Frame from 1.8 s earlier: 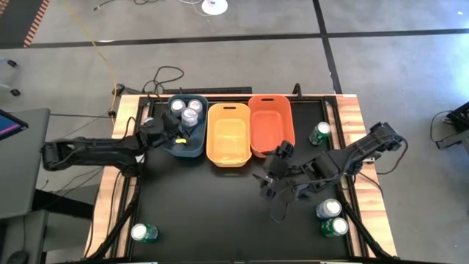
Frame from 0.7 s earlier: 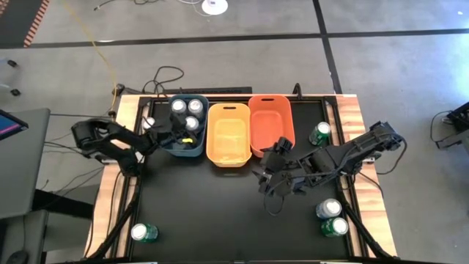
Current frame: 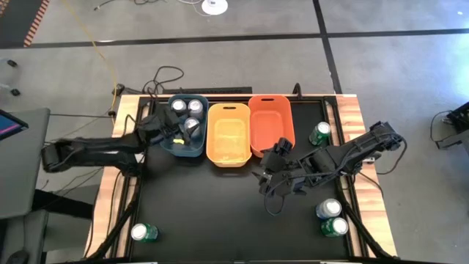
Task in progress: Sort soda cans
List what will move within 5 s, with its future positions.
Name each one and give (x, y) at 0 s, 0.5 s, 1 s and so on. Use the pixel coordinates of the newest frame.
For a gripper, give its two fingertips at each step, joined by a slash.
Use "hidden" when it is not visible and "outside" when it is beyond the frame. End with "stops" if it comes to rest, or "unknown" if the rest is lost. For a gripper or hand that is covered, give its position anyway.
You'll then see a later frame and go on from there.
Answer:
left gripper: (187, 116)/(200, 125) (183, 121)/(189, 128) (180, 126)/(185, 133) (188, 119)/(191, 129) (186, 128)/(190, 134) (189, 142)/(193, 146) (198, 156)/(200, 159) (207, 169)/(207, 172) (211, 169)/(213, 179) stops
right gripper: (251, 172)/(260, 151) (254, 172)/(262, 152) (265, 180)/(274, 164) (273, 191)/(279, 176) (284, 196)/(287, 180) (301, 210)/(299, 194) (311, 218)/(310, 201) (319, 224)/(320, 206) (317, 227)/(317, 205) (318, 219)/(318, 197) (314, 216)/(312, 194)

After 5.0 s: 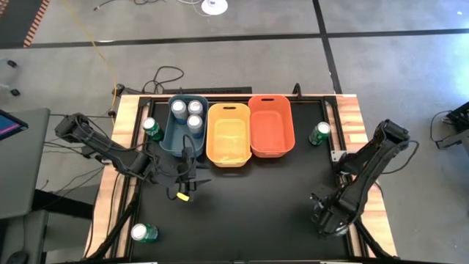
silver and blue soda can: (323, 208) (289, 206) hidden (232, 199) (232, 197) (232, 194) stops
left gripper: (210, 169)/(212, 180) (211, 172)/(212, 185) (213, 181)/(214, 193) (214, 182)/(215, 194) (214, 183)/(215, 194) (215, 182)/(215, 195) (218, 181)/(217, 197) (226, 183)/(225, 197) (226, 183)/(225, 197) (237, 177)/(233, 199) (238, 179)/(233, 202)
right gripper: (314, 216)/(312, 194) (286, 215)/(284, 193) (244, 210)/(245, 194) (225, 207)/(225, 191) (223, 204)/(223, 188) (224, 203)/(224, 186) (224, 205)/(224, 183) (224, 205)/(232, 183) (256, 203)/(265, 183) (275, 205)/(287, 188) (278, 198)/(290, 184)

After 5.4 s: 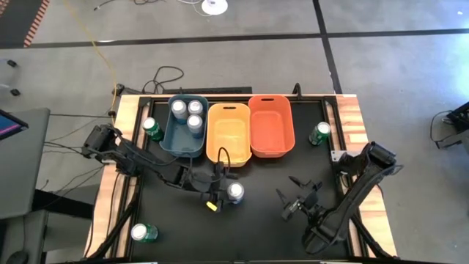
silver and blue soda can: (235, 193) (235, 190) (224, 184) (206, 176) (189, 156) (176, 127) (177, 125) (178, 127) stops
left gripper: (240, 177)/(234, 201) (241, 180)/(237, 199) (229, 176)/(228, 193) (208, 168)/(212, 184) (185, 149)/(196, 162) (171, 121)/(185, 131) (172, 119)/(186, 129) (173, 120)/(187, 131) (175, 120)/(188, 131) (175, 118)/(190, 132) (173, 119)/(192, 135)
right gripper: (276, 189)/(289, 176) (279, 173)/(292, 159) (279, 168)/(293, 152) (277, 168)/(291, 152) (274, 160)/(288, 147) (273, 156)/(288, 144) stops

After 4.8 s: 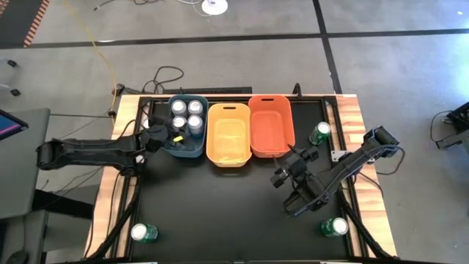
green soda can: (320, 133) (320, 133) (320, 133) (320, 133) (320, 133) (319, 134) (316, 135) (315, 141) (316, 143) (317, 145) (312, 144)
left gripper: (174, 117)/(191, 132) (174, 130)/(193, 144) (182, 152)/(192, 166) (190, 170)/(187, 187) stops
right gripper: (272, 155)/(287, 144) (277, 153)/(286, 142) (287, 147)/(289, 133) (303, 135)/(306, 121) (311, 126)/(326, 120) (310, 132)/(329, 127) (306, 131)/(325, 129) (306, 133)/(324, 130) (305, 145)/(313, 134) (305, 153)/(313, 137) (303, 153)/(311, 136)

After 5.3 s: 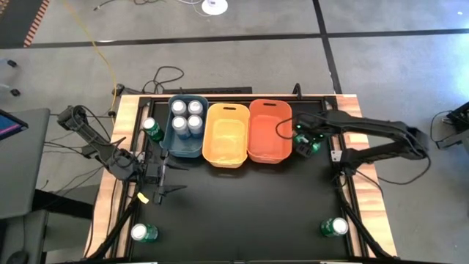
green soda can: (306, 142) (298, 141) (272, 150) (264, 148) (265, 144) (265, 143) (262, 141) (261, 142) (263, 139) (259, 136) (248, 137)
left gripper: (189, 169)/(188, 186) (191, 166)/(190, 182) (202, 148)/(205, 163) (209, 147)/(209, 164) (217, 153)/(215, 170) (213, 144)/(216, 158) (209, 135)/(214, 149) (208, 135)/(214, 147) (210, 136)/(215, 148) (215, 134)/(219, 148) (222, 132)/(225, 149)
right gripper: (300, 150)/(308, 135) (293, 145)/(300, 131) (270, 140)/(276, 125) (261, 138)/(267, 125) (264, 142)/(268, 129) (262, 150)/(265, 135) (260, 149)/(264, 133) (260, 149)/(264, 134) (261, 147)/(264, 132) (256, 144)/(259, 128) (245, 146)/(248, 128)

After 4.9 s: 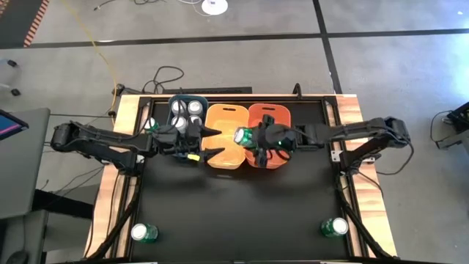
green soda can: (248, 137) (246, 137) (244, 137) (243, 138) (242, 138) (242, 139) (242, 141) (245, 143) (250, 148) (256, 153) (240, 120)
left gripper: (222, 132)/(225, 149) (223, 132)/(226, 150) (224, 132)/(226, 152) (230, 131)/(231, 151) (237, 129)/(240, 149) (245, 128)/(248, 147) (245, 129)/(248, 147) (248, 131)/(250, 150) (255, 136)/(255, 155) (262, 142)/(261, 161) (243, 112)/(250, 125)
right gripper: (245, 146)/(248, 128) (244, 147)/(248, 128) (242, 147)/(247, 128) (242, 148)/(247, 129) (243, 148)/(247, 130) (243, 149)/(248, 131) (244, 152)/(248, 132) (254, 153)/(257, 133) (276, 149)/(277, 132) (298, 146)/(298, 132) (300, 151)/(301, 139)

